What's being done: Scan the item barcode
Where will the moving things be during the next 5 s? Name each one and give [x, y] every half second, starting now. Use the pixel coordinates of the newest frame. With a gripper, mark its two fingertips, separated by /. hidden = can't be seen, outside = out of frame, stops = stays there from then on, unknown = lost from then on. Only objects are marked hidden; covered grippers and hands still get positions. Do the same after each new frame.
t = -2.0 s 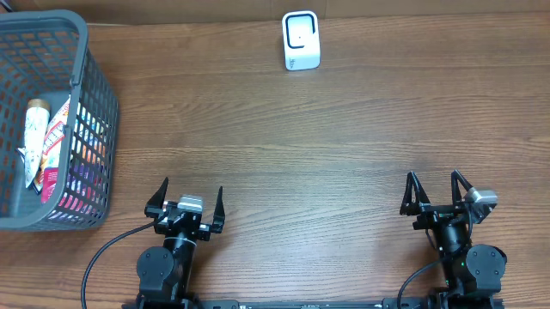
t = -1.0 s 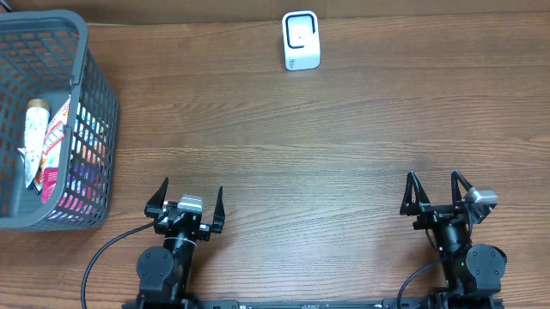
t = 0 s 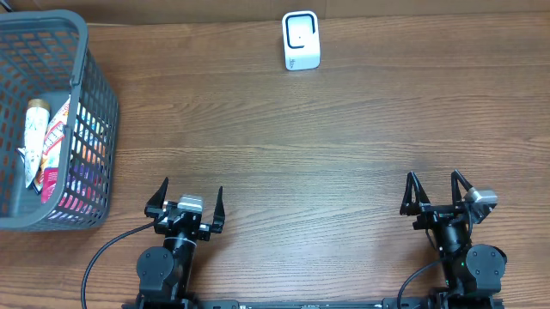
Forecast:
robot's left gripper: [165, 182]/[212, 188] [167, 182]/[214, 188] [137, 181]/[189, 178] [157, 156]/[207, 156] [113, 91]/[170, 82] outside/[24, 78] outside/[0, 112] outside/[26, 138] [3, 177]/[43, 159] [24, 170]/[41, 163] [26, 167]/[26, 167]
robot's right gripper: [412, 173]/[453, 172] [412, 173]/[453, 172] [411, 173]/[452, 172] [405, 174]/[442, 174] [397, 179]/[431, 180] [395, 180]/[429, 181] [392, 182]/[425, 185] [391, 183]/[425, 185] [393, 181]/[426, 183] [394, 178]/[428, 179] [393, 181]/[426, 183]

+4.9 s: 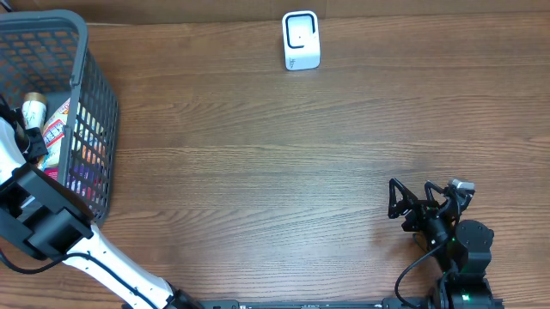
white tube with gold cap: [32, 134] [35, 126] [34, 98] [35, 92] [52, 110] [75, 134] [82, 142] stops
robot's left gripper: [26, 167]/[26, 167] [27, 155]/[27, 155] [19, 72]/[19, 72] [6, 75]/[6, 75] [14, 61]/[14, 61] outside outside/[4, 64] [35, 140]/[70, 119] [66, 149]/[96, 131] [73, 149]/[99, 133] [81, 150]/[101, 138]

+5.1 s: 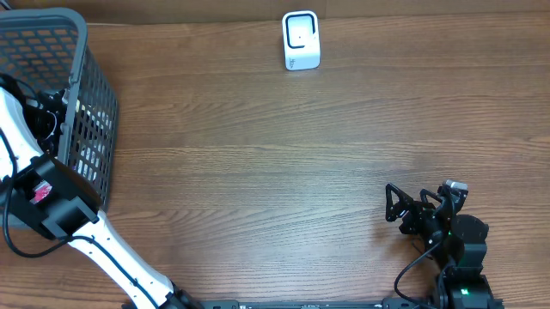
white tube with gold cap: [82, 139] [82, 139] [82, 139] [82, 139] [82, 139] [82, 139] [82, 139] [75, 129] [48, 89] [55, 48] [181, 44]
yellow snack bag: hidden hidden [52, 141] [52, 141] [52, 141] [52, 141] hidden hidden [46, 130] [53, 131] [54, 131]
pink and purple packet: [60, 185] [60, 184] [60, 184] [60, 184] [61, 182] [62, 182] [62, 182] [63, 181] [65, 176] [71, 176] [71, 178]
robot's left gripper: [82, 150]/[101, 138] [72, 149]/[97, 135] [65, 147]/[91, 134] [65, 146]/[92, 132] [70, 141]/[94, 129] [71, 140]/[93, 129] [91, 145]/[95, 143] [84, 139]/[85, 139] [46, 97]/[46, 97] [24, 22]/[24, 22] [171, 6]/[171, 6]

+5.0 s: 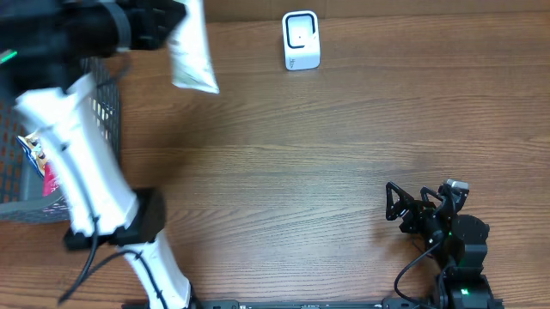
white tube with gold cap: [191, 45] [281, 101] [311, 164] stops
yellow snack bag: [54, 131] [54, 131] [54, 131] [54, 131] [54, 131] [54, 131] [54, 131] [54, 131] [53, 128] [52, 123] [52, 120]
robot's left gripper: [182, 12]/[182, 12] [291, 95]/[292, 95] [310, 152]/[318, 159] [309, 93]/[339, 117] [3, 42]/[60, 7] outside/[12, 80] [43, 128]/[85, 117] [43, 111]/[84, 114] [39, 101]/[80, 109] [62, 114]/[72, 115] [61, 113]/[61, 113]

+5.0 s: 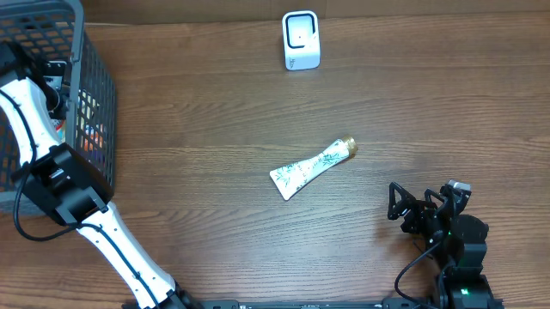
yellow snack bag: [52, 120] [45, 73] [119, 49] [242, 95] [265, 142] [262, 146] stops
robot's left gripper: [60, 113]/[61, 113] outside [143, 10]/[143, 10] [258, 86]/[258, 86] [262, 130]/[279, 139] [239, 62]/[277, 83] outside/[24, 40] outside/[12, 106] [30, 173]/[50, 135] [55, 182]/[64, 165] [54, 170]/[54, 170]

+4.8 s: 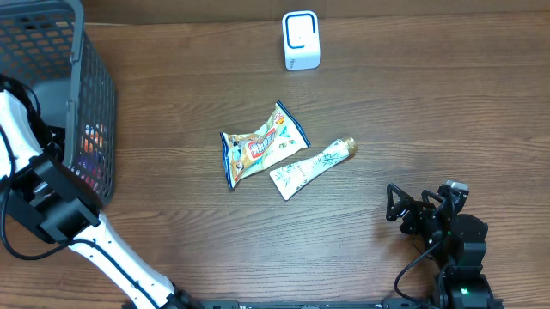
pink and purple packet: [70, 169] [70, 173] [69, 171] [69, 167] [68, 166] [64, 163] [47, 151] [40, 146] stops
robot's left gripper: [60, 175]/[61, 175] [25, 141]/[26, 141] [19, 163]/[37, 124] [46, 178]/[65, 146] [55, 168]/[55, 168] [53, 168]/[53, 168] [0, 140]/[0, 140] outside/[12, 119] [36, 174]/[45, 137] [44, 161]/[56, 128] [46, 143]/[50, 107]

